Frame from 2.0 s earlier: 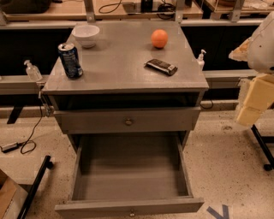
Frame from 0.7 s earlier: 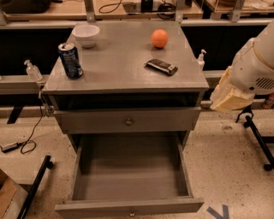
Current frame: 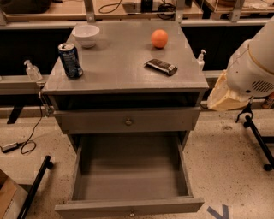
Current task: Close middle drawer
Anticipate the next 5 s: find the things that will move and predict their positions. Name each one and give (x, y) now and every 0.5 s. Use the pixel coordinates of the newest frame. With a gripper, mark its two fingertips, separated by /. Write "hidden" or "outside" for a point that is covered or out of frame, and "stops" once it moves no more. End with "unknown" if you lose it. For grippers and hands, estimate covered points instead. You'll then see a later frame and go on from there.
robot gripper: (208, 101)/(209, 107) (191, 128)/(193, 134) (176, 152)/(177, 158) (176, 154)/(177, 160) (171, 162)/(172, 168) (162, 177)/(163, 182) (154, 187)/(155, 192) (150, 197)/(152, 201) (147, 206)/(149, 211) (145, 213)/(147, 215) (143, 217)/(145, 217)

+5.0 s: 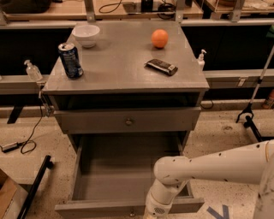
gray wooden drawer: (130, 175) (130, 175) (130, 175) (130, 175) (130, 174) (130, 173) (130, 173) (130, 172) (129, 170) stops
robot gripper: (143, 217)/(145, 217) (143, 217)/(144, 217) (140, 217)/(142, 217) (140, 217)/(141, 217) (138, 217)/(140, 217) (137, 217)/(139, 217) (137, 217)/(139, 217) (137, 217)/(139, 217) (137, 216)/(139, 217) (136, 212)/(137, 216) (136, 209)/(137, 213)

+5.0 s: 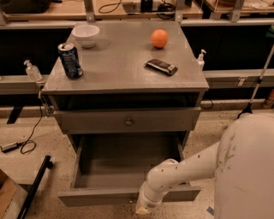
gray wooden drawer: (129, 169) (129, 165) (129, 165) (129, 163) (129, 158) (128, 153) (128, 153) (128, 151) (128, 150) stops
robot gripper: (136, 209)/(137, 213) (136, 205)/(137, 209) (137, 209)/(138, 213) (138, 212)/(139, 216) (132, 207)/(134, 210) (123, 191)/(125, 195) (122, 187)/(124, 191) (123, 183)/(124, 186) (124, 178)/(125, 181) (129, 172)/(130, 176) (135, 169)/(137, 172)

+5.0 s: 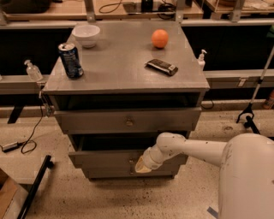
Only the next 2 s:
robot gripper: (135, 169)/(137, 172) (138, 166)/(139, 169) (138, 165)/(139, 168) (137, 164)/(139, 171) (137, 161)/(139, 177)

